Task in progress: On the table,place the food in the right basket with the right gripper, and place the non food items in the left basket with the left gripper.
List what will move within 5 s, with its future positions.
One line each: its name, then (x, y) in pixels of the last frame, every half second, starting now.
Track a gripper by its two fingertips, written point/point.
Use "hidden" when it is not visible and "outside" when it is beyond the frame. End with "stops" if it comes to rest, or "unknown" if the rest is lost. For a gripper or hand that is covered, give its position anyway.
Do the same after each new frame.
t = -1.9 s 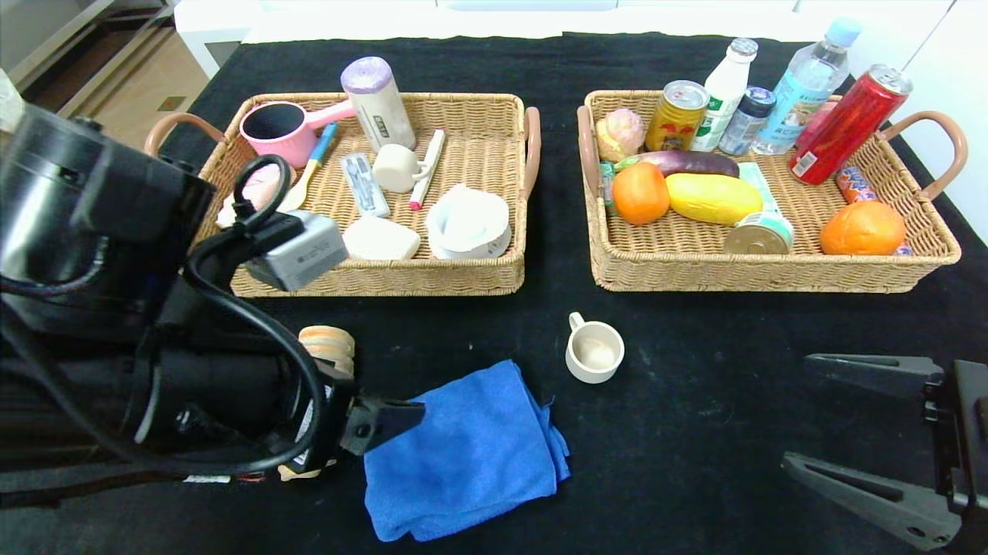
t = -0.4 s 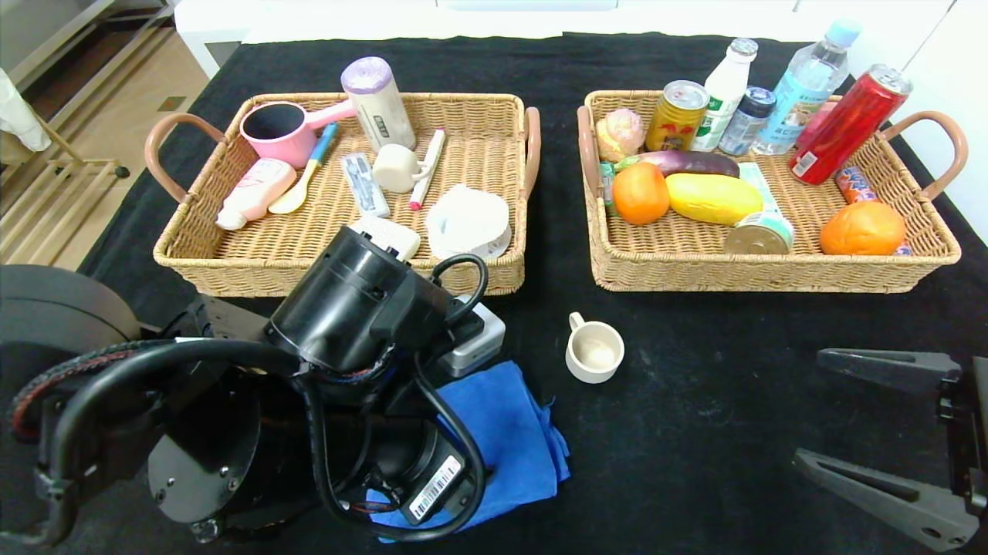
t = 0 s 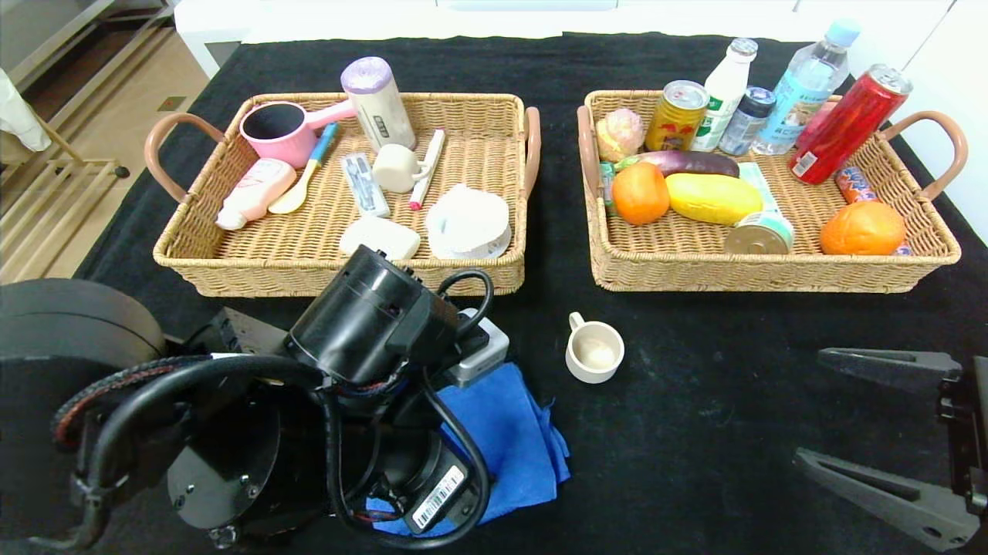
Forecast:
blue cloth: (463, 452) (465, 455) (465, 455) (464, 455) (463, 455) (459, 448) (454, 440) (439, 416) (404, 351) (372, 268) (378, 199)
robot's left gripper: (423, 408)/(492, 484) (427, 419)/(494, 494) (441, 437)/(479, 479) (452, 449)/(469, 468) (451, 450)/(469, 469) (451, 448)/(468, 466) (445, 434)/(462, 449) (427, 416)/(446, 429) (380, 329)/(399, 336) (349, 255)/(369, 257) (362, 194)/(382, 193)
robot's right gripper: (810, 464)/(823, 364) (808, 466)/(822, 366) (804, 470)/(817, 371) (802, 471)/(816, 372) (802, 472)/(815, 373) (807, 477)/(819, 375) (805, 481)/(817, 378) (799, 482)/(810, 382) (793, 482)/(806, 384) (795, 477)/(808, 379) (799, 474)/(812, 376)

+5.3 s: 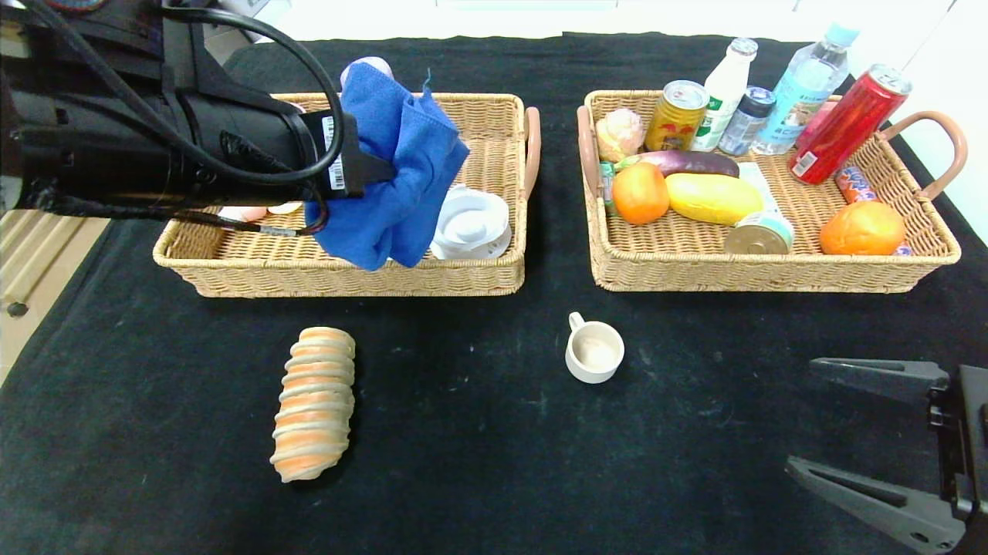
blue cloth: (389, 170) (396, 164) (402, 159) (406, 171) (414, 202) (414, 202) (414, 202) (414, 202) hidden (414, 202) (414, 202)
robot's left gripper: (374, 170)/(393, 168) (385, 156)/(403, 153) (391, 164)/(408, 161) (383, 169)/(420, 162) (371, 171)/(434, 160) (380, 184)/(457, 175) (418, 260)/(509, 271) (468, 287)/(564, 312) (504, 301)/(600, 330) (511, 306)/(604, 339) (516, 313)/(607, 347)
robot's right gripper: (801, 472)/(815, 374) (805, 472)/(818, 373) (808, 473)/(821, 372) (809, 474)/(822, 373) (809, 475)/(822, 374) (813, 473)/(825, 370) (822, 471)/(834, 366) (831, 466)/(843, 360) (835, 471)/(847, 363) stops

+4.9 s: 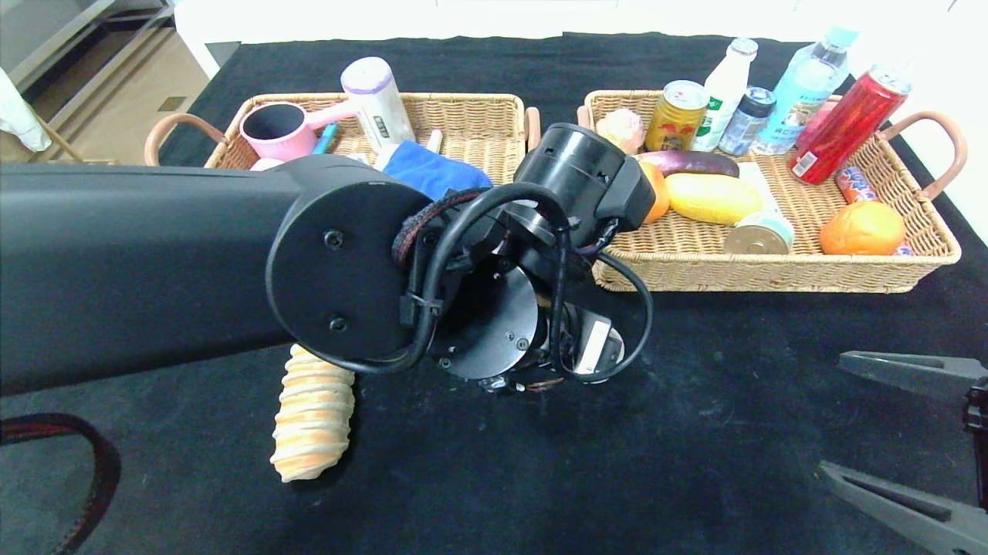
small cream cup: (594, 350) (594, 350) (594, 350) (594, 350) (594, 350) (593, 350) (585, 349) (584, 348) hidden hidden (463, 262)
robot's left gripper: (516, 314)/(607, 349) (517, 309)/(607, 341) (522, 315)/(608, 346) (523, 317)/(609, 349) (523, 320)/(608, 352) (546, 332)/(582, 346) (560, 342)/(566, 344) (560, 343)/(566, 345) (558, 334)/(563, 336) (526, 303)/(533, 304) (432, 254)/(438, 254)
robot's right gripper: (833, 478)/(844, 368) (841, 468)/(853, 359) (851, 470)/(862, 357) (849, 470)/(859, 359) (844, 469)/(855, 360) (841, 472)/(853, 363) (839, 476)/(850, 366) (839, 476)/(850, 366) (844, 475)/(855, 364) (841, 479)/(851, 367) (832, 479)/(843, 369)

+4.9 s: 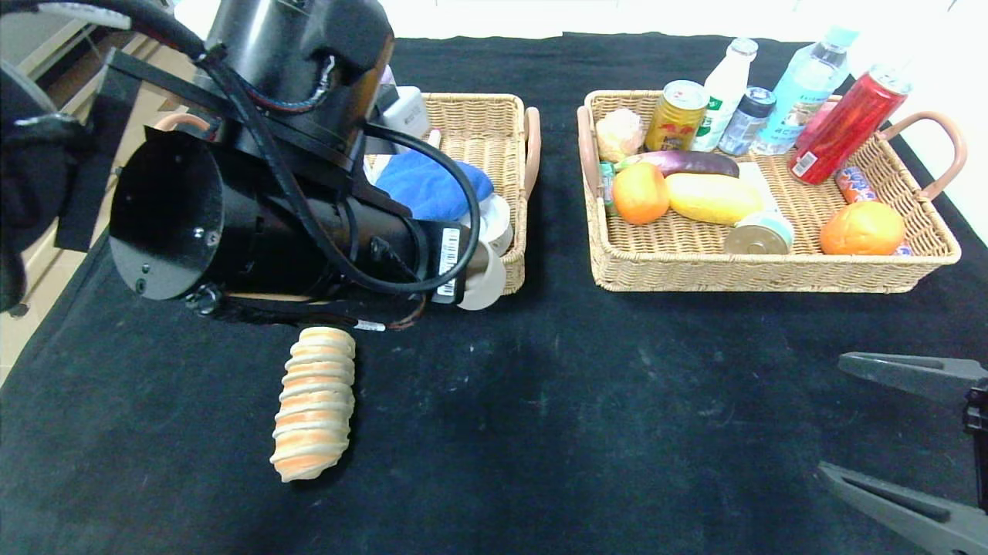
small cream cup: (476, 274) (386, 225) (324, 187) (314, 185) (312, 190) (327, 205) (320, 221) (315, 228) stops
robot's left gripper: (443, 264)/(449, 264) (358, 221)/(364, 221) (295, 186)/(301, 185) (278, 188)/(284, 187) (289, 195)/(294, 194) (273, 204)/(311, 199) (256, 212)/(325, 202) (249, 246)/(335, 238) (275, 336)/(366, 336) (272, 377)/(364, 378) (288, 389)/(365, 389)

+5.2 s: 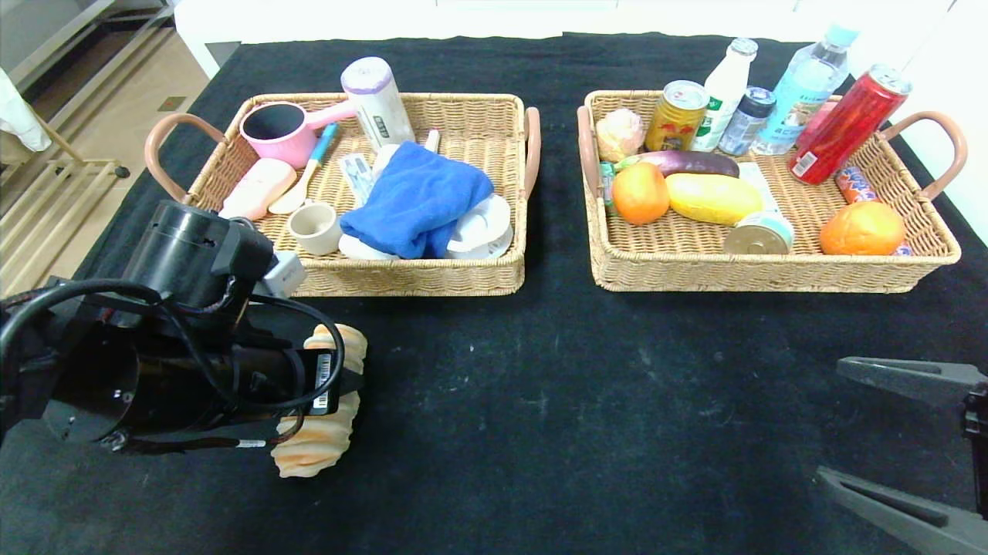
ridged bread roll: (321, 401) (321, 401) (321, 402) (323, 400) (357, 362) (457, 372) (564, 363) (635, 373) (650, 395) stops
robot's left gripper: (307, 383)/(360, 382) (329, 388)/(341, 388) (330, 394)/(342, 394) (325, 385)/(337, 385) (368, 344)/(380, 345) (467, 355)/(481, 357) (584, 344)/(598, 346) (638, 355)/(651, 356) (647, 379)/(660, 382) (627, 379)/(674, 388) (609, 374)/(689, 390)
robot's right gripper: (831, 484)/(842, 374) (827, 486)/(838, 377) (826, 486)/(837, 377) (834, 486)/(844, 375) (843, 442)/(865, 345) (864, 414)/(891, 325) (881, 400)/(911, 312) (888, 395)/(920, 308) (883, 398)/(914, 311) (880, 404)/(910, 316) (882, 411)/(912, 320)

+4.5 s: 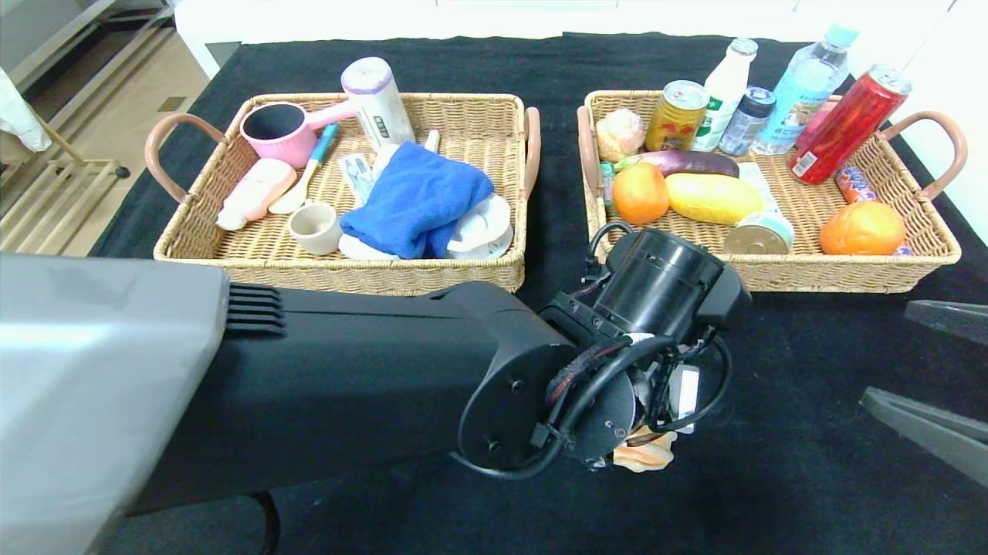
robot's left gripper: (625, 379)/(675, 388) (608, 373)/(690, 389) (594, 365)/(690, 383) (545, 359)/(654, 383) (507, 348)/(602, 396) (440, 374)/(511, 450) (409, 375)/(474, 461) (396, 364)/(462, 455) (380, 354)/(447, 451) stops
robot's right gripper: (880, 404)/(910, 317) (883, 411)/(912, 320) (883, 415)/(911, 324) (868, 422)/(896, 334) (860, 414)/(897, 346) (790, 385)/(853, 356) (728, 374)/(815, 385) (665, 382)/(769, 407) (621, 390)/(722, 410) (607, 399)/(703, 418) (626, 410)/(676, 419)

